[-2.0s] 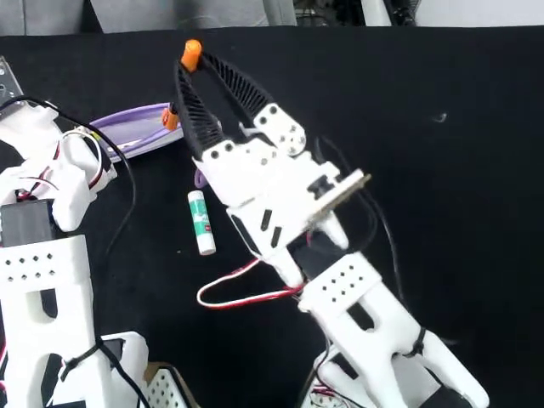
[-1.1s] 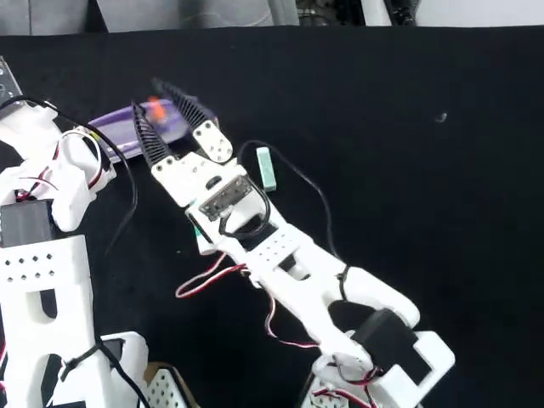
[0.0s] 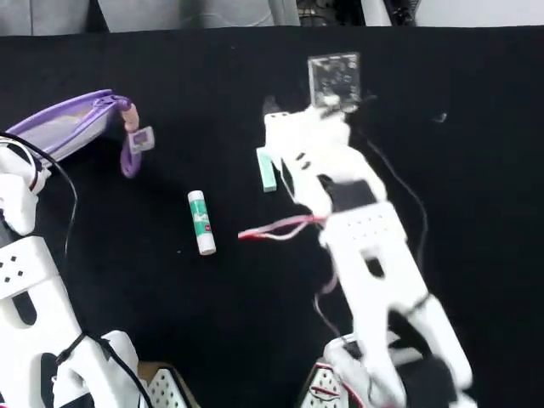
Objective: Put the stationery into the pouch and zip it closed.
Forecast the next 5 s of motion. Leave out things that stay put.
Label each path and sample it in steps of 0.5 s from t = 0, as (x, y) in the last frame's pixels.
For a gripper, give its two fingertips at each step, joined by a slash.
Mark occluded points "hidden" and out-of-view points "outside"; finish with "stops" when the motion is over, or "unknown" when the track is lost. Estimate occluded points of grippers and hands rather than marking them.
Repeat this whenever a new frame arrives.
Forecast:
purple mesh zipper pouch: (66, 132) (69, 133) (71, 133) (71, 133) (95, 131) (109, 130) (119, 130) (129, 129) stops
mint green eraser: (266, 169) (265, 170) (264, 171) (276, 174) (300, 122) (259, 101) (202, 90) (144, 78) (142, 89) (139, 100) (148, 98)
left gripper: (41, 161)/(37, 155) (43, 161)/(40, 155) (45, 162)/(42, 156) (46, 162)/(42, 156) (69, 159)/(66, 153) (82, 158)/(78, 152) (91, 158)/(87, 152) (99, 157)/(96, 151) stops
right gripper: (269, 98)/(309, 88) (262, 126)/(296, 118) (255, 154)/(283, 148) (267, 163)/(283, 160) (292, 111)/(309, 109) (249, 94)/(269, 88) (189, 89)/(211, 77) (129, 83)/(153, 66) (127, 92)/(151, 77) (125, 101)/(148, 87) (127, 103)/(159, 76)

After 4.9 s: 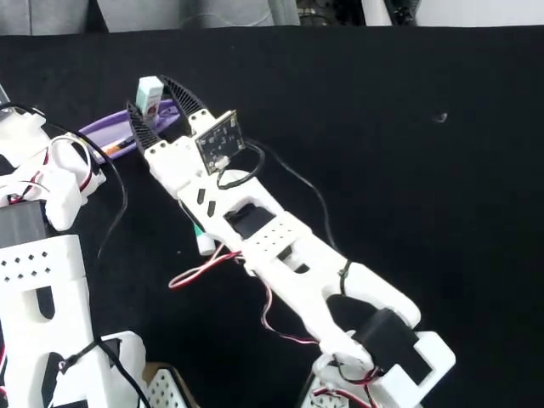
purple mesh zipper pouch: (127, 131) (124, 133) (112, 139) (88, 146) (95, 149) (92, 139) (89, 133) (80, 131) (61, 126) (53, 124) (105, 118)
orange-capped pen: (125, 144) (122, 145) (111, 150) (94, 154) (97, 159) hidden hidden hidden (58, 144) (58, 144) hidden
mint green eraser: (149, 98) (146, 101) (127, 114) (100, 122) (89, 127) hidden hidden hidden (82, 124) (82, 124) hidden
green and white glue stick: (201, 223) (201, 223) (201, 223) (201, 223) (201, 223) (201, 223) (201, 223) (201, 223) (200, 223) (204, 221) (251, 154)
left gripper: (98, 158)/(94, 152) (96, 159)/(93, 153) (86, 161)/(82, 155) (65, 161)/(60, 155) (80, 167)/(76, 161) (65, 163)/(62, 157) (56, 160)/(53, 154) (45, 159)/(42, 153) (17, 156)/(14, 151) (5, 156)/(3, 150) (71, 142)/(68, 136)
right gripper: (128, 102)/(160, 76) (122, 108)/(156, 80) (107, 121)/(136, 94) (90, 135)/(118, 93) (94, 138)/(121, 99) (125, 123)/(153, 90) (164, 129)/(194, 101) (192, 164)/(224, 143) (184, 199)/(215, 182) (189, 207)/(204, 199) (238, 133)/(257, 128)

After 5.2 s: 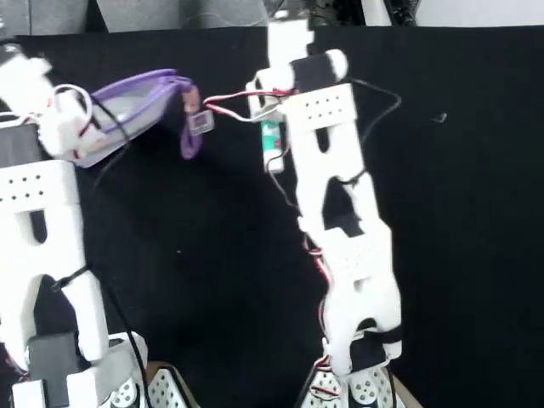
purple mesh zipper pouch: (126, 116) (133, 117) (140, 118) stops
green and white glue stick: (270, 127) (230, 115) (190, 102) (180, 102) (189, 98) (203, 101) (224, 107) (245, 113) (253, 111) (234, 98) (220, 92)
left gripper: (97, 136)/(94, 130) (104, 135)/(101, 129) (111, 135)/(108, 129) stops
right gripper: (258, 104)/(279, 99) (213, 87)/(238, 80) (167, 71)/(197, 60) (153, 67)/(186, 54) (162, 59)/(195, 45) (176, 58)/(209, 44) (197, 59)/(230, 43) (215, 65)/(249, 46) (226, 65)/(258, 47) (212, 56)/(245, 40) (210, 67)/(244, 50)

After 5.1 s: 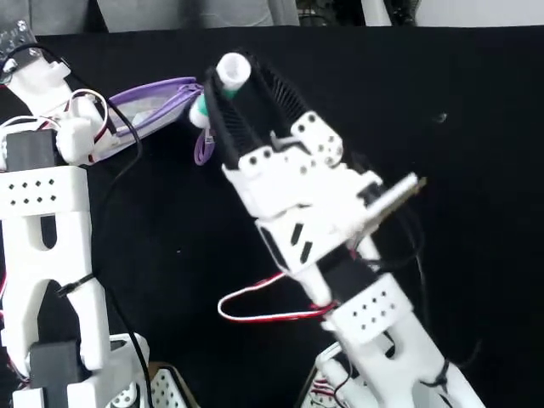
green and white glue stick: (218, 91) (186, 77) (166, 73) (145, 108) (135, 122) stops
right gripper: (210, 70)/(244, 52) (176, 55)/(207, 44) (149, 53)/(177, 43) (152, 57)/(189, 34) (170, 83)/(208, 51) (196, 120)/(230, 84) (199, 103)/(210, 96) (199, 104)/(226, 84) (199, 103)/(222, 84) (195, 97)/(217, 81) (193, 95)/(206, 86)

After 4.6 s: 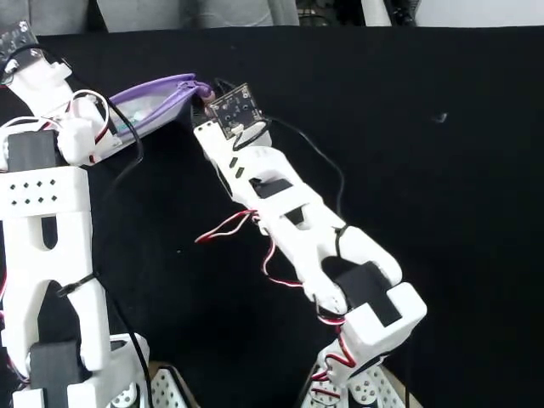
purple mesh zipper pouch: (144, 115) (144, 114) (159, 111) (174, 108) (198, 110) (197, 113) (176, 130) (172, 137) (173, 140) (174, 143) (179, 140)
orange-capped pen: hidden hidden hidden (185, 140) (201, 143) (202, 145) hidden hidden hidden hidden hidden
green and white glue stick: (134, 121) (134, 120) (148, 117) (162, 114) (188, 107) (187, 111) (173, 133) hidden hidden hidden hidden
left gripper: (114, 134)/(110, 128) (114, 134)/(110, 128) (74, 107)/(88, 95) (35, 79)/(65, 61) (53, 89)/(89, 78) (148, 124)/(184, 118) (151, 141)/(200, 139) (149, 142)/(202, 147) (153, 140)/(206, 152) (158, 139)/(210, 157) (159, 136)/(191, 150)
right gripper: (195, 96)/(216, 80) (193, 95)/(204, 88) (200, 79)/(210, 72) (206, 63)/(217, 56) (220, 55)/(230, 48) (209, 62)/(219, 54) (176, 86)/(187, 79) (168, 96)/(179, 89) (167, 102)/(178, 94) (167, 107)/(177, 99) (167, 108)/(177, 100)

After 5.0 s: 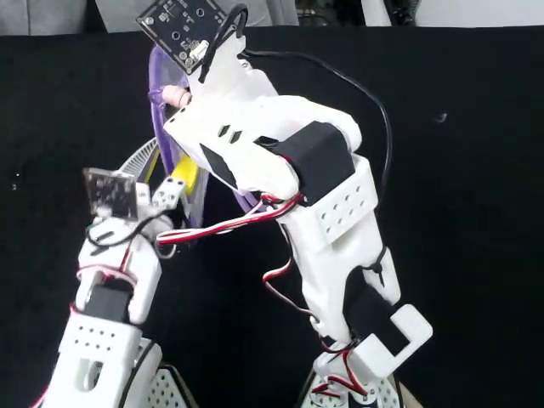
purple mesh zipper pouch: (179, 140) (184, 136) (191, 173) (179, 187) (188, 199) (197, 205) (195, 199) stops
green and white glue stick: hidden (193, 136) (208, 156) (193, 168) (202, 176) (211, 180) (209, 172) stops
left gripper: (159, 136)/(191, 150) (168, 126)/(181, 123) (190, 127)/(200, 128) (177, 145)/(186, 147) (187, 154)/(196, 157) (192, 160)/(201, 164) (183, 157)/(193, 160) stops
right gripper: (167, 108)/(177, 100) (189, 86)/(199, 78) (208, 47)/(219, 40) (201, 46)/(212, 39) (238, 58)/(249, 52) (286, 74)/(297, 68) (303, 122)/(328, 111) (325, 114)/(356, 106) (300, 114)/(334, 103) (261, 121)/(298, 104) (223, 128)/(263, 105)

